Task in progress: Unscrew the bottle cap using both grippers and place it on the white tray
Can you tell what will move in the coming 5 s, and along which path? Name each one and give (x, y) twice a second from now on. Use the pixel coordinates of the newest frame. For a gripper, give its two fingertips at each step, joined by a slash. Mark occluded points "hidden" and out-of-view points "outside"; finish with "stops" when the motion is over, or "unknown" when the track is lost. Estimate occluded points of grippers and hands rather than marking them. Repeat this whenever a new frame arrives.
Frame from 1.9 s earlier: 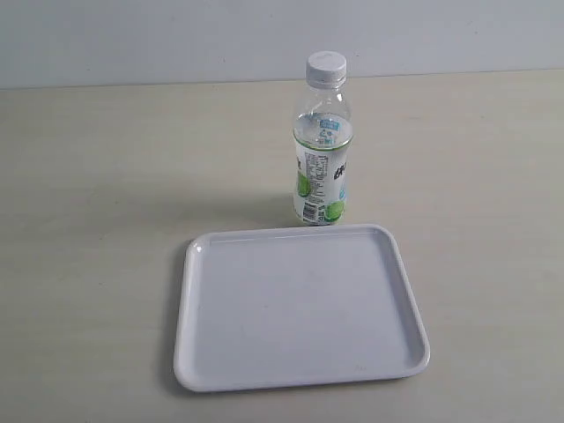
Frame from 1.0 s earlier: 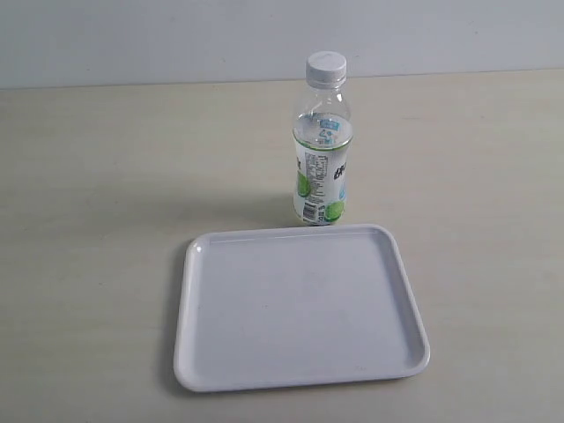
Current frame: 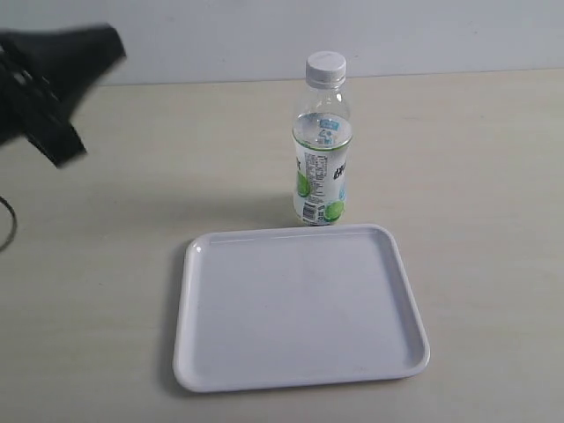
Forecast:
white bottle cap: (326, 68) (326, 68) (326, 68) (326, 68) (326, 68) (326, 68) (340, 78) (337, 79) (341, 67) (342, 68) (341, 72)
robot's left gripper: (125, 45)/(126, 45) (220, 185)/(230, 204) (264, 153)/(296, 210) (301, 159)/(337, 210) (321, 163)/(356, 214) (324, 166)/(352, 205) (323, 163)/(345, 200) (326, 162)/(346, 201) (318, 158)/(339, 196) (313, 159)/(334, 197) (309, 164)/(330, 201)

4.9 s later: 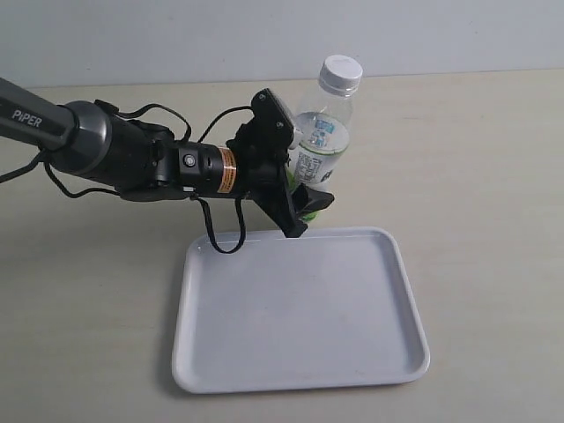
robot's right gripper: outside outside (344, 2)/outside (325, 74)/(371, 62) (325, 80)/(367, 68) (327, 80)/(360, 72) (330, 85)/(355, 67) (343, 93)/(342, 60) (354, 94)/(329, 59) (355, 94)/(329, 59) (350, 99)/(331, 52)

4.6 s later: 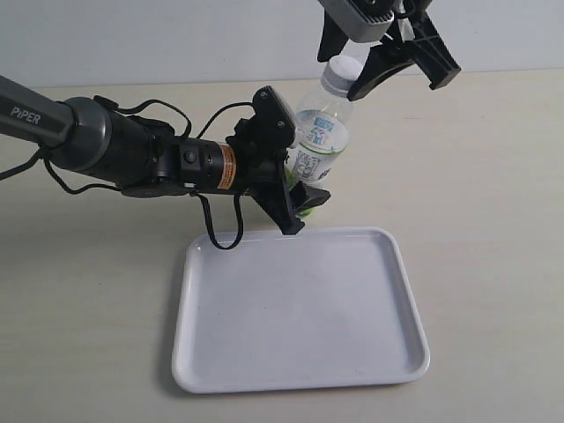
clear bottle with lime label: (318, 144) (318, 144) (318, 144) (318, 144) (318, 144) (318, 144) (317, 143) (317, 143) (317, 139) (310, 126) (292, 119)
white bottle cap: (342, 73) (343, 73) (343, 73) (344, 73) (343, 72) (342, 71) (341, 69) (342, 67) (343, 41) (359, 8) (372, 28)
robot's left gripper: (306, 161)/(326, 199) (306, 161)/(326, 199) (306, 161)/(326, 199) (306, 161)/(326, 199) (306, 161)/(326, 199) (305, 160)/(326, 198) (305, 161)/(326, 198) (305, 161)/(326, 197) (304, 160)/(326, 195) (298, 147)/(324, 180) (290, 135)/(318, 164)
robot's right gripper: (357, 96)/(327, 57) (346, 95)/(334, 48) (327, 82)/(352, 52) (324, 73)/(365, 57) (328, 81)/(363, 68) (329, 84)/(354, 67) (345, 91)/(337, 57) (355, 89)/(325, 57) (358, 70)/(325, 36) (362, 26)/outside (358, 16)/outside

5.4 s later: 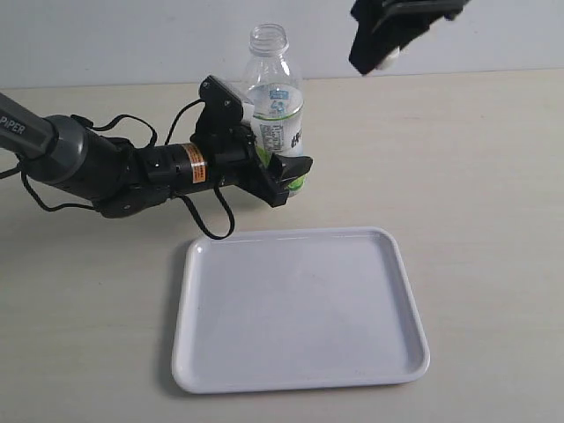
clear bottle with lime label: (276, 114) (273, 112) (268, 115) (266, 115) (263, 114) (261, 113) (261, 113) (261, 113) (261, 113) (256, 114) (254, 115)
white bottle cap: (382, 54) (392, 218) (323, 247) (319, 256) (315, 266) (312, 275) (312, 275) (314, 285) stops
robot's left gripper: (282, 136)/(310, 162) (280, 133)/(308, 160) (276, 137)/(305, 162) (268, 133)/(298, 157) (268, 133)/(298, 157) (268, 133)/(298, 157) (268, 133)/(298, 157) (268, 133)/(298, 157) (268, 133)/(298, 157) (268, 133)/(298, 157) (259, 133)/(290, 154)
robot's right gripper: (360, 73)/(388, 54) (368, 232)/(394, 214) (306, 254)/(329, 228) (300, 274)/(323, 251) (299, 283)/(323, 260) (298, 284)/(321, 261) (297, 284)/(320, 261) (299, 294)/(321, 271) (292, 303)/(328, 267) (290, 259)/(324, 224) (291, 192)/(331, 153)

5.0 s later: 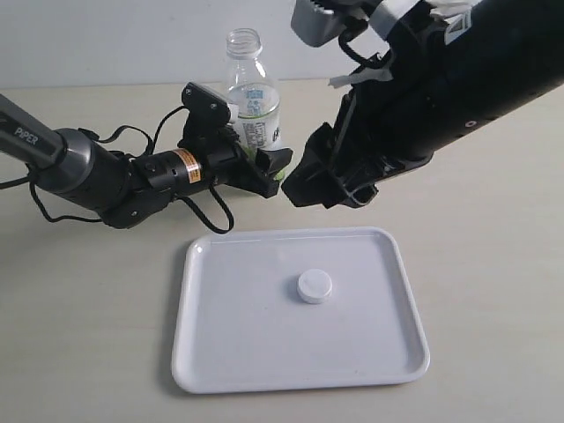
robot's left gripper: (259, 133)/(290, 154) (260, 136)/(291, 157) (260, 135)/(291, 156) (252, 132)/(294, 159) (237, 151)/(280, 181) (213, 172)/(252, 205) (204, 179)/(204, 179) (182, 155)/(183, 156) (179, 153)/(179, 153) (85, 101)/(86, 101) outside

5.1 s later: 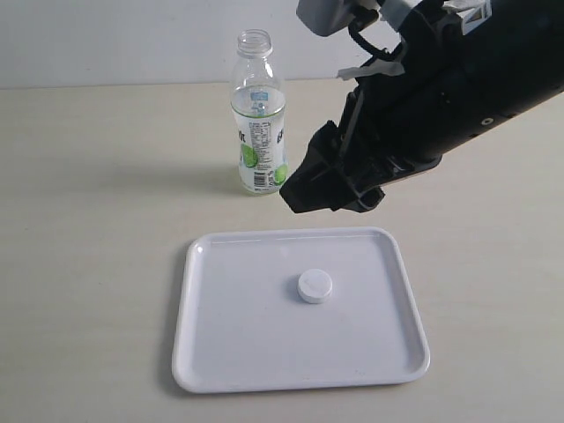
robot's right gripper: (290, 196)/(331, 158) (290, 196)/(331, 158) (290, 196)/(331, 158) (290, 196)/(331, 158) (290, 196)/(331, 158) (290, 196)/(331, 158) (292, 172)/(330, 128) outside outside outside outside

